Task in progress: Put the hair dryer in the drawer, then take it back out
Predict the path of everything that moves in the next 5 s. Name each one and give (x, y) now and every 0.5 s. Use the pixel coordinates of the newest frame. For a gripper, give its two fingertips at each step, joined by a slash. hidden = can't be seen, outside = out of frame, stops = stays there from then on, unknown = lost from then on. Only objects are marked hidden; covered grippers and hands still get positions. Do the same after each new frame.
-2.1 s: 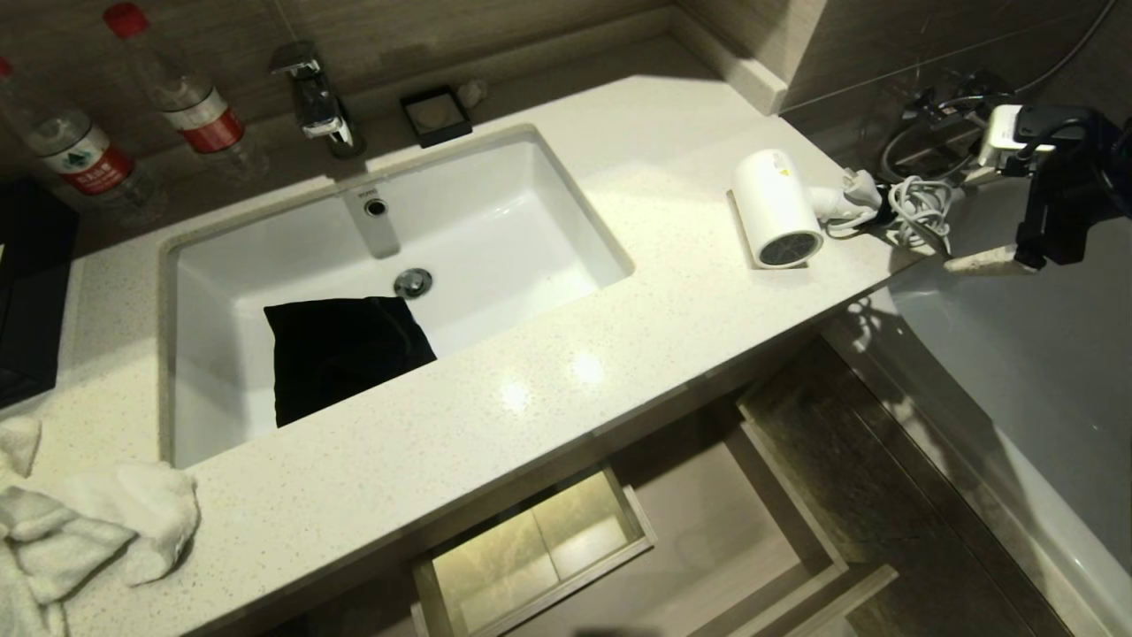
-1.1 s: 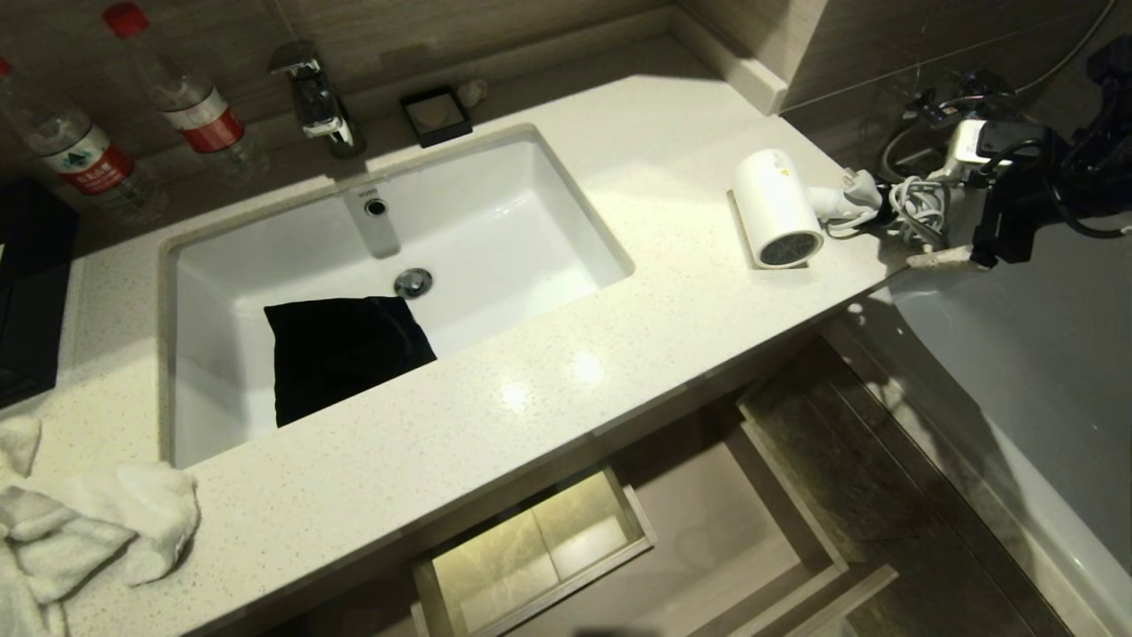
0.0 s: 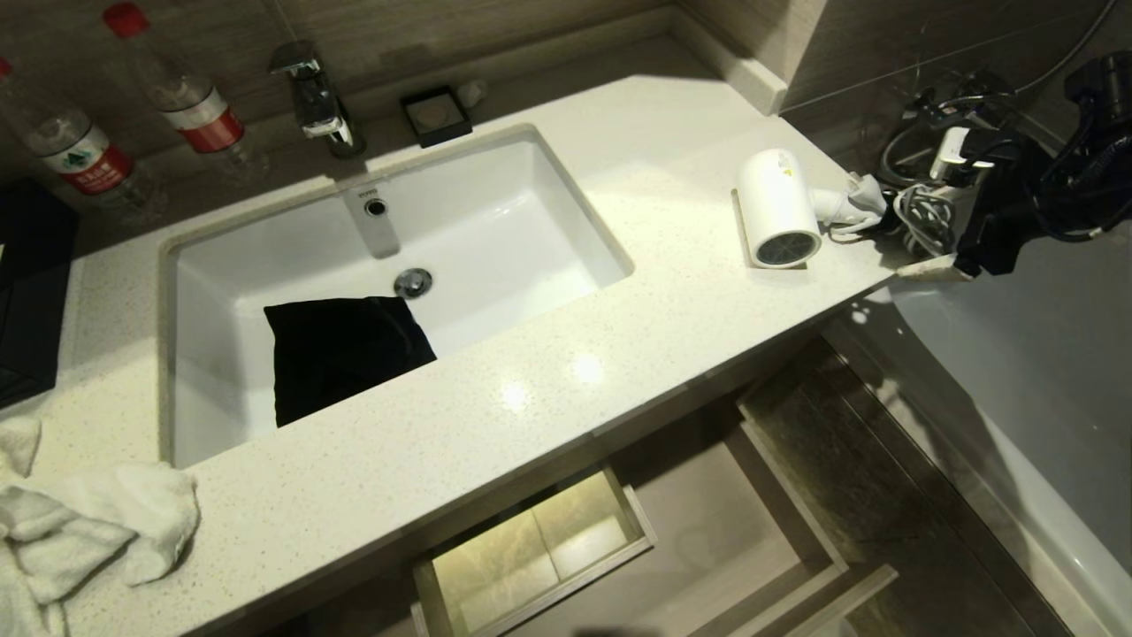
white hair dryer: (817, 209) (817, 209) (817, 209) (818, 208) (820, 206) (822, 201) (828, 196) (836, 189) stops
wooden drawer: (601, 582) (601, 582) (601, 582) (601, 582) (601, 582) (601, 582) (601, 582) (601, 582) (598, 576) (593, 566) (589, 556)
robot's right gripper: (892, 285)/(917, 215) (873, 281)/(904, 214) (858, 279)/(891, 212) (866, 269)/(888, 223) (871, 259)/(887, 227) (879, 245)/(897, 213) (886, 236)/(905, 204) (893, 225)/(917, 198) (886, 217)/(910, 190) (891, 212)/(915, 184) (896, 210)/(920, 182)

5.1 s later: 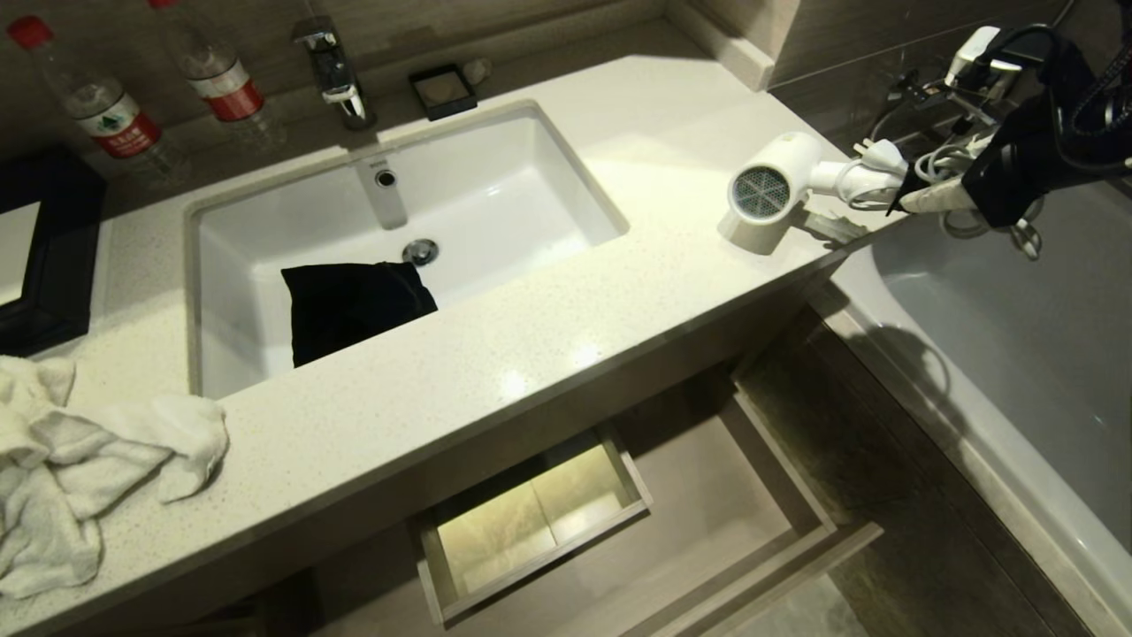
white hair dryer: (835, 184) (834, 185) (833, 187) (837, 196) (839, 214) (838, 233) (837, 250) (828, 273) (837, 288) (842, 302) (842, 315)
wooden drawer: (587, 554) (571, 525) (555, 496) (550, 464) (552, 441) (552, 437) (580, 434) (652, 434) (670, 437) stops
robot's right gripper: (897, 211)/(921, 183) (897, 213)/(920, 184) (897, 213)/(921, 185) (901, 229)/(924, 201) (903, 243)/(926, 215) (903, 264)/(925, 236) (903, 279)/(923, 251) (897, 298)/(917, 271) (902, 313)/(921, 286) (905, 328)/(923, 301) (906, 340)/(924, 313)

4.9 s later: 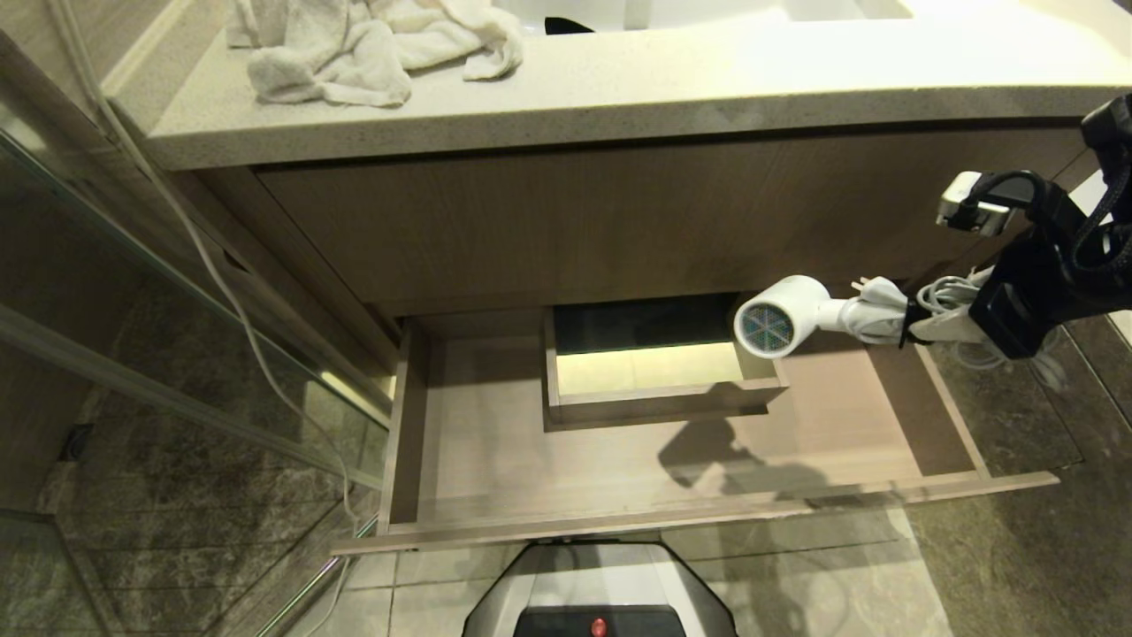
white hair dryer: (842, 315) (844, 317) (878, 337) (886, 348) (890, 357) (893, 360) (883, 350) (874, 351) (866, 363) (859, 375) (854, 382)
wooden drawer: (672, 430) (682, 432) (695, 444) stops
robot's right gripper: (906, 340)/(924, 313) (908, 340)/(926, 313) (940, 356)/(960, 333) (982, 403)/(1004, 383) (953, 410)/(978, 399) (935, 383)/(959, 373) (915, 375)/(938, 366) (898, 387)/(920, 378) (883, 410)/(903, 402) (869, 425)/(901, 413) (899, 400)/(940, 387)

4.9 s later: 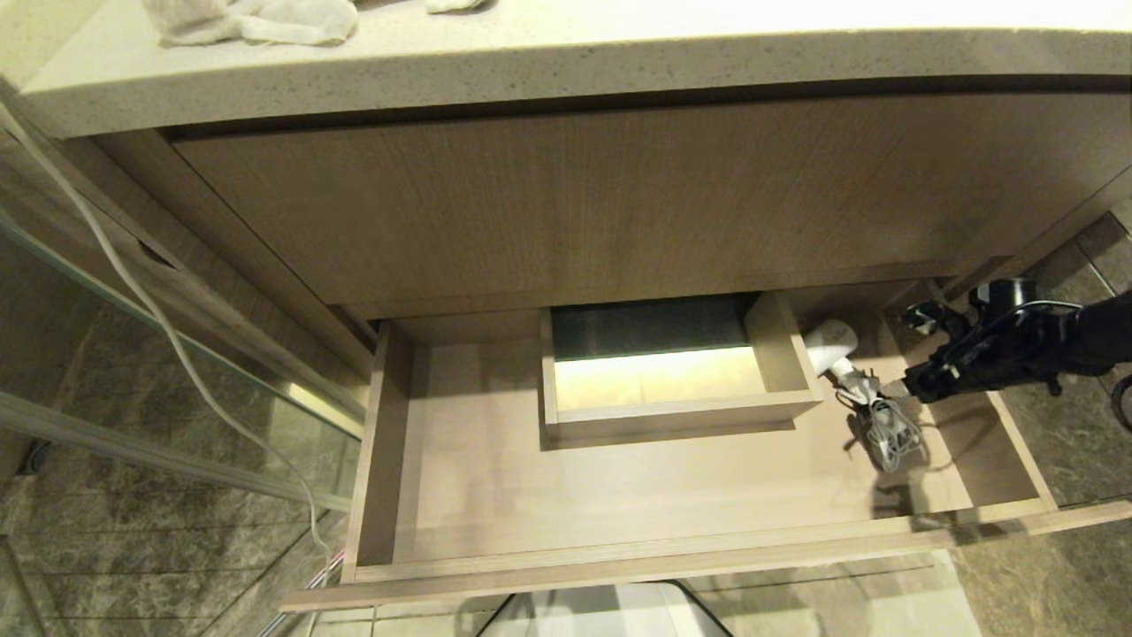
white hair dryer: (854, 382) (854, 382) (854, 382) (854, 382) (854, 382) (844, 347) (830, 299) hidden hidden hidden hidden
wooden drawer: (697, 448) (697, 448) (697, 448) (697, 448) (697, 448) (684, 412) (666, 363) (659, 333) (657, 323) stops
robot's right gripper: (880, 406)/(924, 390) (970, 416)/(978, 414) (1035, 579)/(1037, 579) (1030, 635)/(1031, 635) (985, 607)/(987, 607) (954, 519)/(956, 519) (926, 406)/(928, 406) (953, 454)/(955, 454) (1031, 475)/(1034, 474) (1130, 590)/outside outside

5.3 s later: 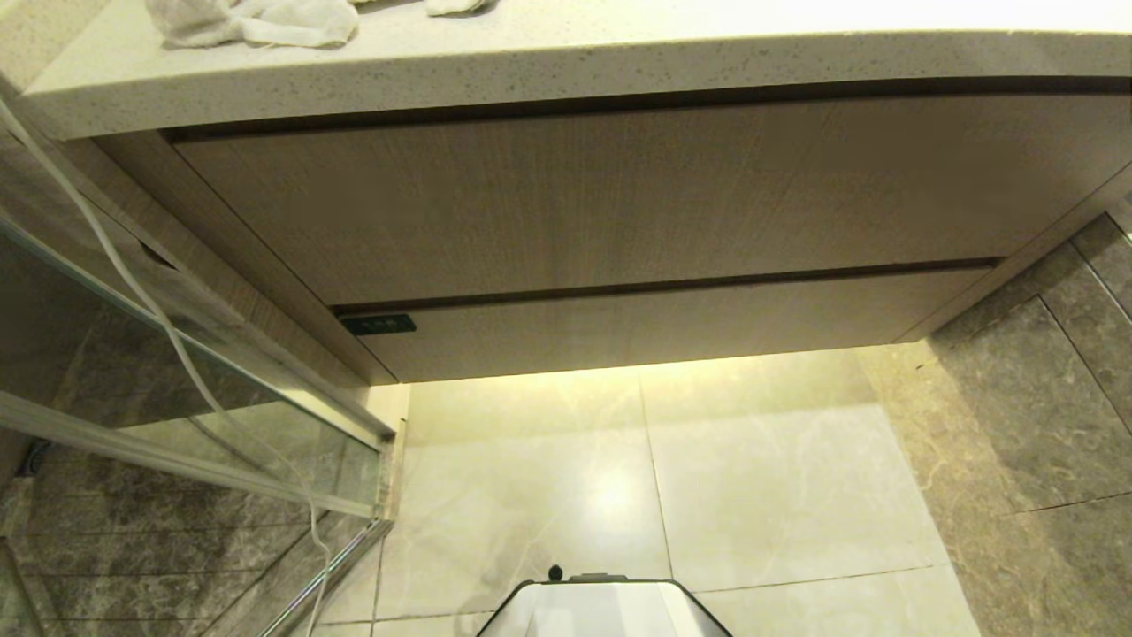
robot's right gripper: outside outside outside outside outside outside outside (1081, 499)/(1083, 497) (924, 526)/(928, 472) (874, 465)/(871, 388) (808, 375)/(836, 302)

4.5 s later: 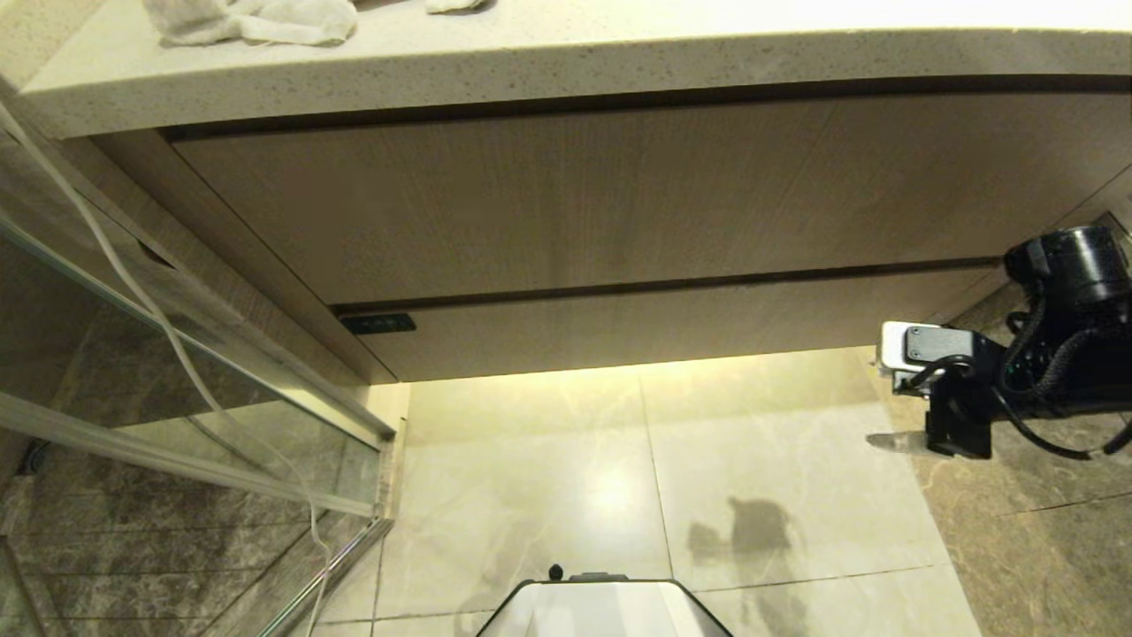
robot's right gripper: (866, 456)/(866, 379) (805, 371)/(834, 298) (779, 372)/(810, 299) (766, 377)/(783, 300) (770, 377)/(783, 303) (769, 367)/(779, 297) (765, 351)/(778, 282) (762, 356)/(774, 289) (759, 356)/(771, 290) (755, 359)/(767, 294) (768, 375)/(778, 312)

